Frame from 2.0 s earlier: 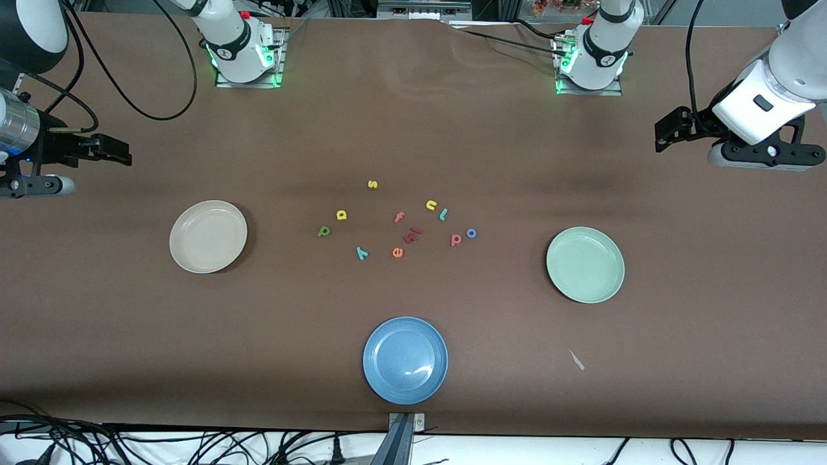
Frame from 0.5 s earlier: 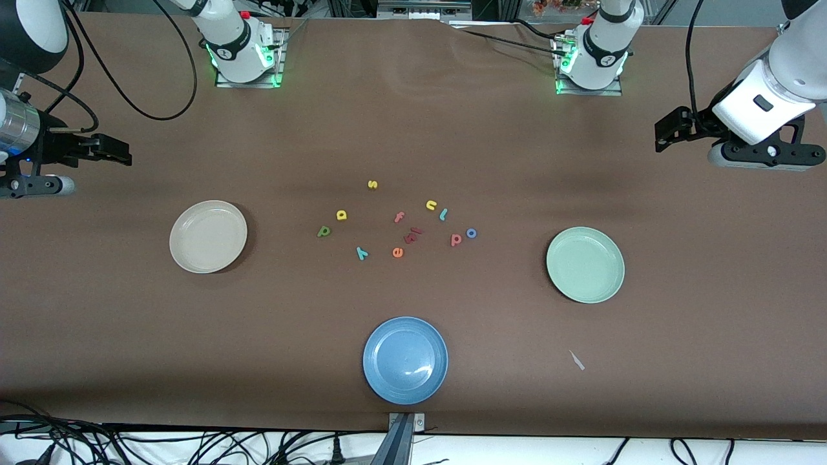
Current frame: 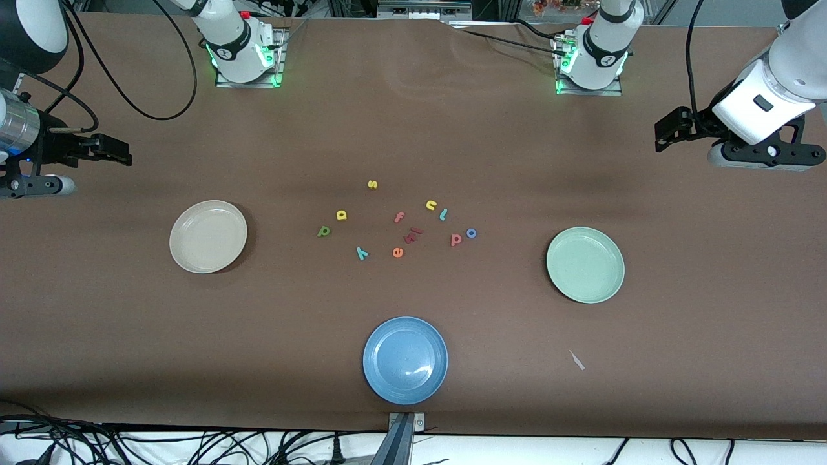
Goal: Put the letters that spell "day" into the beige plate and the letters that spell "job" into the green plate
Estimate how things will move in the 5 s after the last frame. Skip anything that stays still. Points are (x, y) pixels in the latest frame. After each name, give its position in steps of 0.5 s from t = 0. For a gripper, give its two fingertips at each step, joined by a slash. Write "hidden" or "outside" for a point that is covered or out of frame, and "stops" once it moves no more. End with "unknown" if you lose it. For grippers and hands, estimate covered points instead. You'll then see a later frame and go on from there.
robot's left gripper: (658, 147)/(710, 150) (658, 147)/(710, 150) (658, 147)/(710, 150) (658, 147)/(710, 150) (658, 147)/(710, 150) (658, 147)/(710, 150) (658, 147)/(710, 150) (632, 149)/(683, 155) (515, 194)/(558, 211) (448, 227)/(486, 237) (447, 240)/(481, 250)
robot's right gripper: (80, 163)/(129, 161) (80, 163)/(129, 161) (80, 163)/(129, 161) (80, 163)/(129, 161) (80, 163)/(129, 161) (80, 163)/(129, 161) (80, 163)/(129, 161) (80, 163)/(129, 161) (92, 166)/(140, 163) (145, 185)/(190, 182) (233, 193)/(272, 201)

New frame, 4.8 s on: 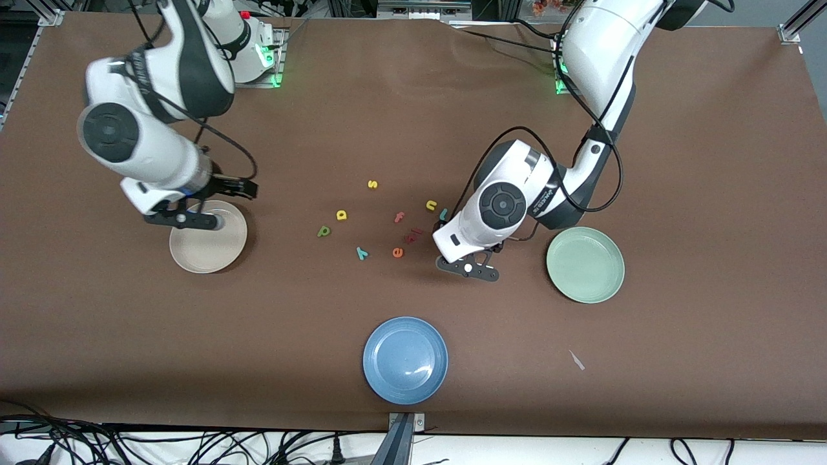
green letter d: (323, 231) (323, 231) hidden hidden hidden hidden hidden hidden hidden hidden (220, 232)
robot's left gripper: (444, 237)/(480, 246) (444, 241)/(470, 249) (445, 238)/(470, 246) (445, 238)/(466, 245) (450, 240)/(459, 243) (456, 244)/(466, 247) (516, 261)/(526, 266) (549, 260)/(559, 264) (557, 259)/(567, 263) (545, 255)/(573, 267) (496, 244)/(531, 252)
robot's right gripper: (209, 191)/(250, 196) (272, 207)/(306, 220) (301, 215)/(329, 233) (310, 221)/(336, 239) (313, 225)/(337, 242) (320, 230)/(332, 239) (322, 232)/(330, 237) (302, 229)/(312, 233) (254, 222)/(264, 224) (217, 222)/(228, 221) (203, 225)/(230, 221)

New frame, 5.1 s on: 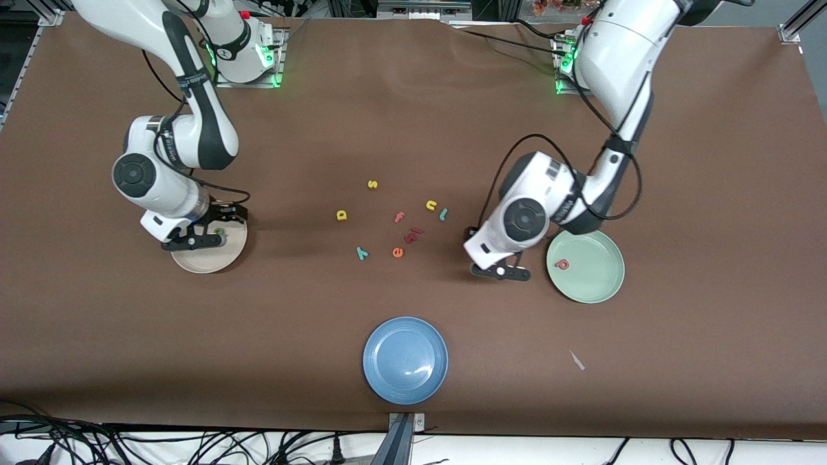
robot's left gripper: (477, 239)/(512, 244) (452, 232)/(475, 232) (458, 232)/(478, 232) (462, 232)/(478, 232) (468, 232)/(478, 232) (507, 239)/(517, 240) (545, 246)/(556, 248) (571, 252)/(582, 254) (562, 248)/(588, 255) (516, 240)/(551, 247) (449, 223)/(484, 224)
robot's right gripper: (207, 224)/(240, 221) (254, 226)/(289, 224) (296, 233)/(331, 230) (326, 244)/(360, 234) (333, 251)/(364, 237) (335, 253)/(365, 237) (343, 257)/(372, 240) (349, 259)/(370, 247) (358, 257)/(366, 252) (360, 256)/(367, 252) (341, 252)/(349, 249)

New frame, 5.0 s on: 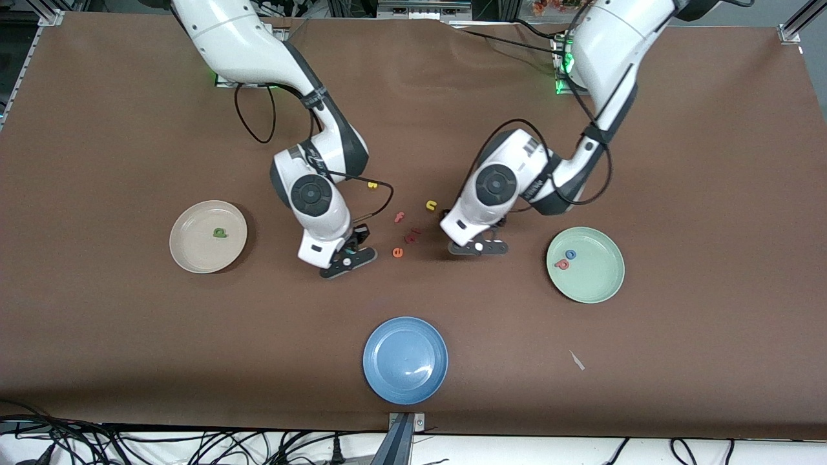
teal letter y: hidden (319, 253) hidden hidden (207, 244) hidden (207, 244) stops
robot's left gripper: (451, 224)/(485, 224) (438, 216)/(461, 217) (437, 217)/(455, 218) (436, 214)/(454, 215) (441, 213)/(448, 213) (459, 219)/(463, 220) (523, 236)/(528, 237) (571, 246)/(576, 247) (589, 256)/(597, 259) (586, 254)/(620, 265) (605, 263)/(647, 276)
robot's right gripper: (342, 252)/(351, 249) (308, 251)/(317, 248) (254, 247)/(264, 246) (200, 244)/(209, 242) (194, 242)/(209, 239) (217, 237)/(251, 230) (271, 226)/(306, 224) (311, 221)/(344, 221) (322, 218)/(353, 216) (329, 217)/(355, 215) (337, 218)/(347, 217)

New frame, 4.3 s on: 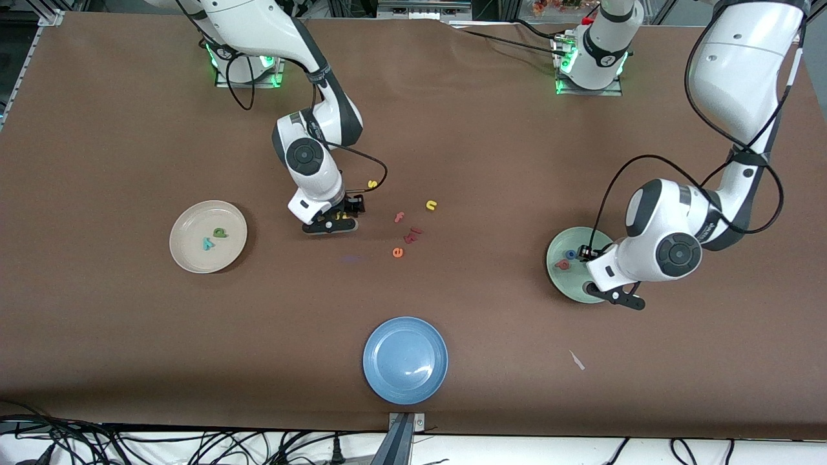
yellow letter a: (341, 214) hidden hidden hidden (216, 243) hidden hidden (216, 243) stops
robot's left gripper: (583, 257)/(606, 265) (595, 261)/(636, 274) (621, 249)/(669, 263) (657, 219)/(709, 226) (654, 185)/(703, 181) (659, 158)/(710, 155) (660, 151)/(711, 153) stops
robot's right gripper: (328, 217)/(355, 215) (333, 218)/(351, 216) (334, 218)/(344, 218) (260, 231)/(271, 229) (207, 238)/(221, 235) (203, 247)/(239, 238) (223, 243)/(260, 235) (212, 240)/(251, 227) (105, 183)/(155, 173) (69, 142)/(124, 133) (73, 148)/(126, 140)

